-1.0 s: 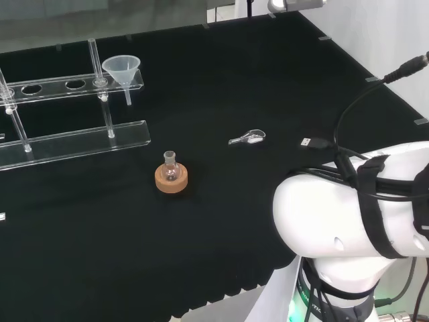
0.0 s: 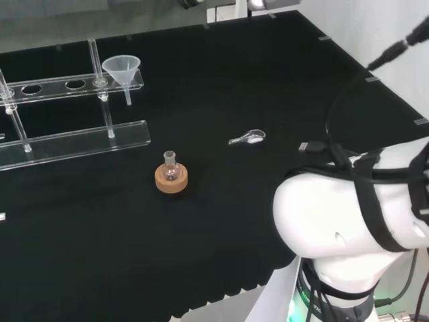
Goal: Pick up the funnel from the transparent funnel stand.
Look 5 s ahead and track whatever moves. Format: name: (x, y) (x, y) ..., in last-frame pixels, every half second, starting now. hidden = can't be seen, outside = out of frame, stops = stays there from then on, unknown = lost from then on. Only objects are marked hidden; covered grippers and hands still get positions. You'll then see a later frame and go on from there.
robot's hand: outside outside outside outside (110, 12) (106, 32) (107, 42) (108, 49) (114, 55) (113, 62) (118, 71)

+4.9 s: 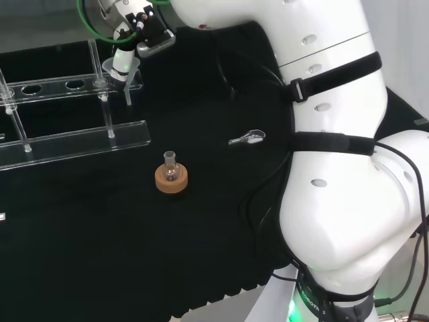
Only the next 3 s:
translucent plastic funnel: (123, 72) (123, 72) (125, 69) (127, 62) (127, 51) (126, 36) (125, 26)
robot's hand: (117, 72) (123, 70) (126, 71) (128, 66) (128, 53) (123, 38) (123, 28)

